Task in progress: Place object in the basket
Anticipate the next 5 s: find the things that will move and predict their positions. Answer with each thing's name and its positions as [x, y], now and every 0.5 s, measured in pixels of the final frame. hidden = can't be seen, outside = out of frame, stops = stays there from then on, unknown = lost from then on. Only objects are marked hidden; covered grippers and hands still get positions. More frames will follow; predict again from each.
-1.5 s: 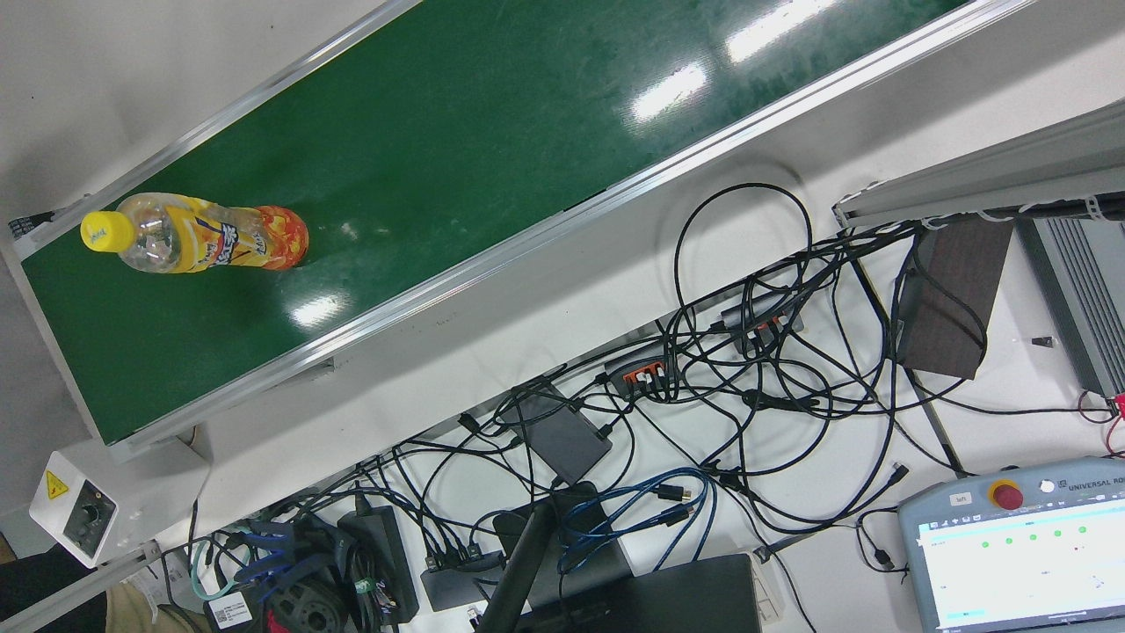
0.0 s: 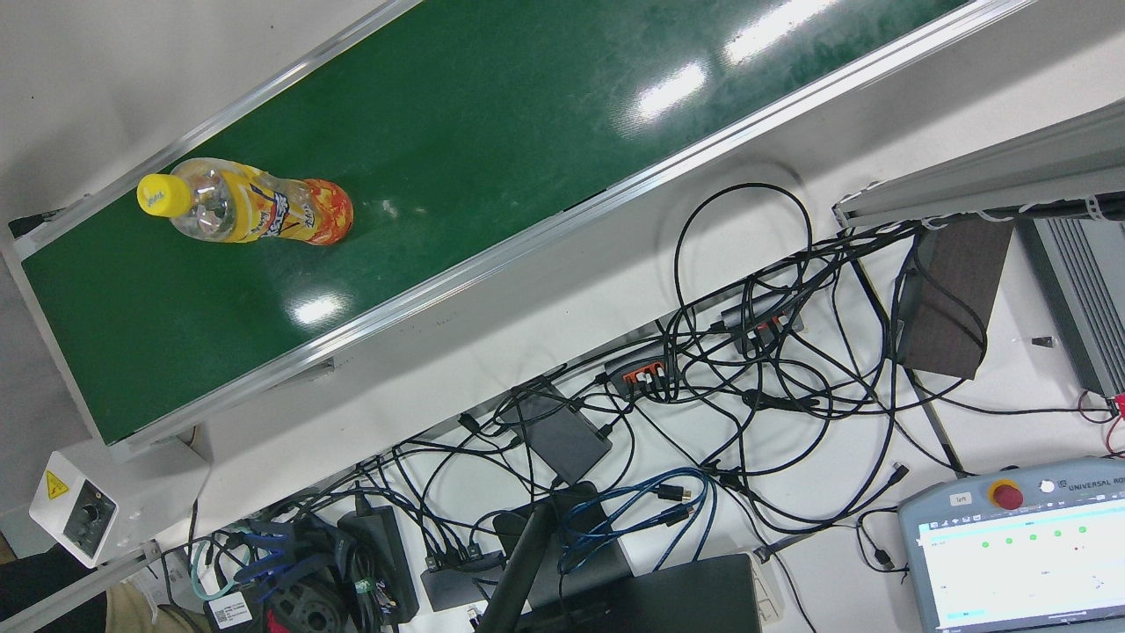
plastic bottle with yellow cap: [248, 202] [266, 191] [284, 180] [302, 169] [320, 159] [339, 148] [357, 136] [376, 125] [396, 114] [416, 102] [436, 89]

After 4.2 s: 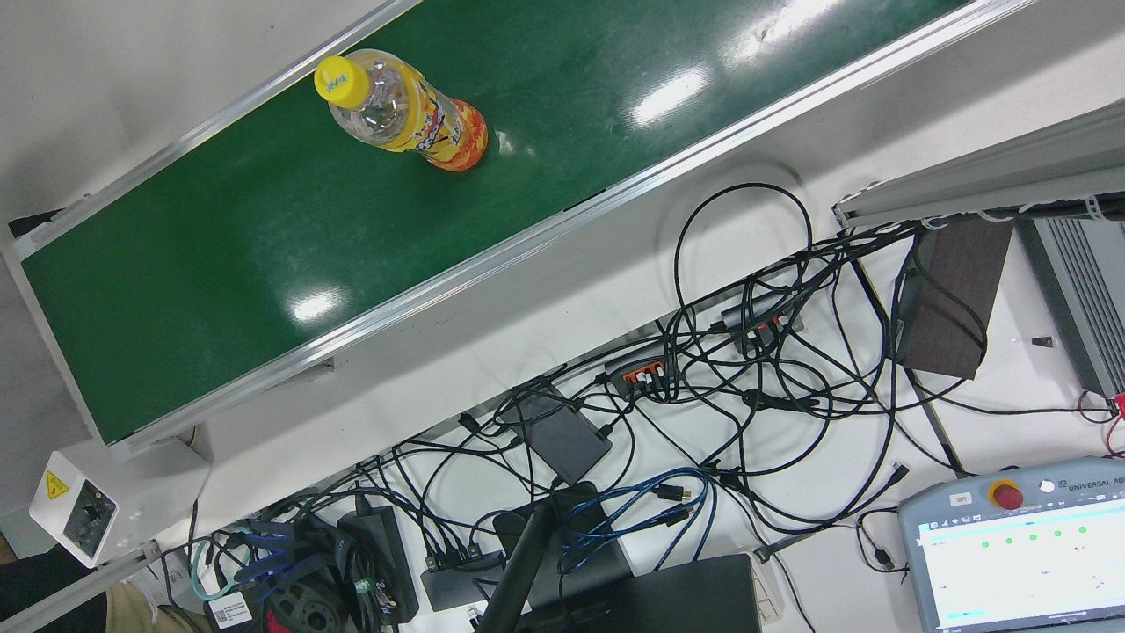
plastic bottle with yellow cap: [404, 109] [425, 96] [446, 83] [465, 73] [486, 61] [508, 50] [530, 41] [553, 33] [575, 25] [599, 19] [624, 16]

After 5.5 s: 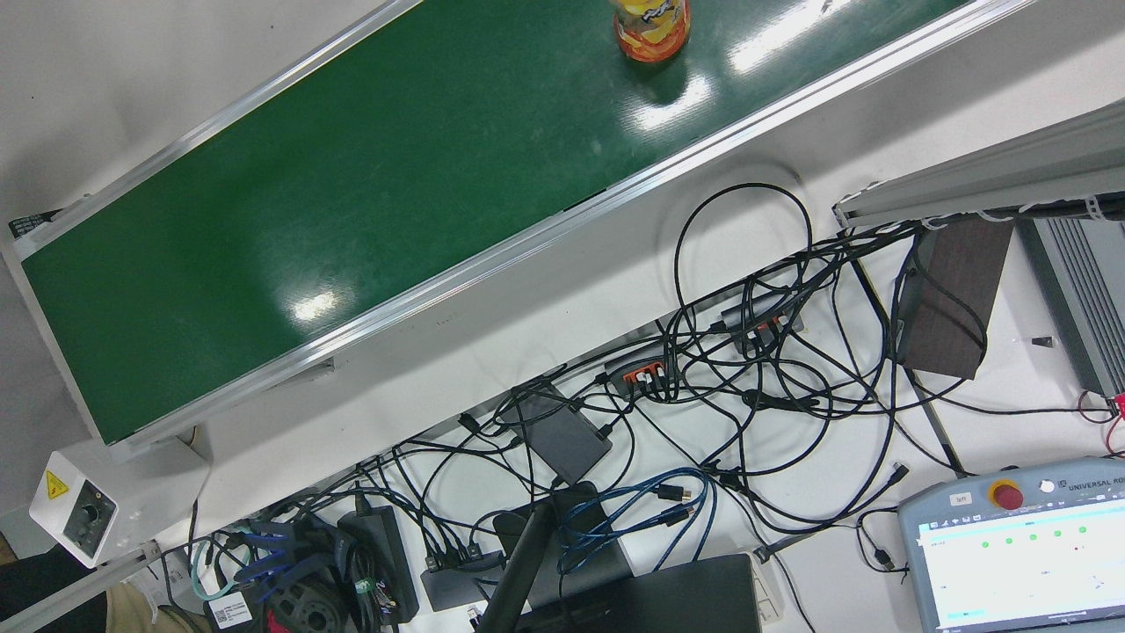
plastic bottle with yellow cap: [649, 12] [669, 10] [690, 8] [710, 5] [732, 3] hidden hidden hidden hidden hidden hidden

